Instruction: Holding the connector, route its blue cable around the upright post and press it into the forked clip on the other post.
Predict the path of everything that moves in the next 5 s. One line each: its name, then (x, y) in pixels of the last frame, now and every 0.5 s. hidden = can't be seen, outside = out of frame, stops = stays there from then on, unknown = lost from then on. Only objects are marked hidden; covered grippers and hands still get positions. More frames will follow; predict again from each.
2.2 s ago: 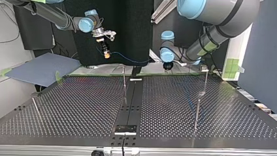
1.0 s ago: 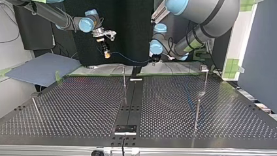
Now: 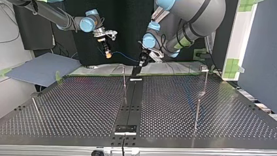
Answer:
blue cable with connector: (155, 60) (156, 59) (158, 57) (158, 56) (159, 56) (159, 56) (159, 56) (157, 55) (156, 54) (155, 54) (153, 54)
robot's left gripper: (142, 63) (140, 62) (139, 59) (139, 58) (138, 59) (140, 59) (140, 60) (140, 60) (138, 59) (134, 60) (130, 60)
robot's right gripper: (109, 54) (110, 54) (113, 53) (113, 53) (114, 53) (114, 53) (114, 53) (110, 54) (108, 55) (107, 57) (105, 59)

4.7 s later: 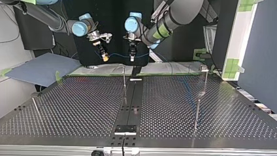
blue cable with connector: (155, 54) (153, 53) (152, 55) (151, 56) (150, 59) (150, 61) (149, 64) (149, 68) (148, 73) (148, 73) (149, 71)
robot's left gripper: (132, 60) (130, 61) (131, 62) (133, 64) (131, 67) (131, 69) (131, 70) (132, 73) (133, 75) (132, 75) (134, 73)
robot's right gripper: (106, 58) (104, 60) (101, 62) (100, 62) (99, 63) (98, 63) (98, 64) (97, 65) (96, 66) (99, 65) (100, 64)

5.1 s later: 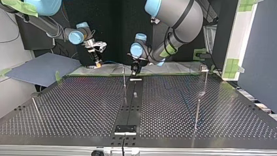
blue cable with connector: (149, 71) (148, 75) (147, 75) (147, 72) (148, 68) (148, 65) stops
robot's left gripper: (134, 74) (133, 78) (133, 79) (133, 76) (130, 71) (127, 67) (129, 66) (126, 63) (125, 61) stops
robot's right gripper: (100, 64) (97, 68) (96, 70) (97, 69) stops

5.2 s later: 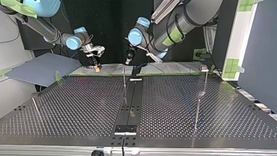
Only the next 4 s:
robot's left gripper: (128, 61) (133, 62) (136, 58) (140, 53) (144, 49) (151, 47) (155, 41) stops

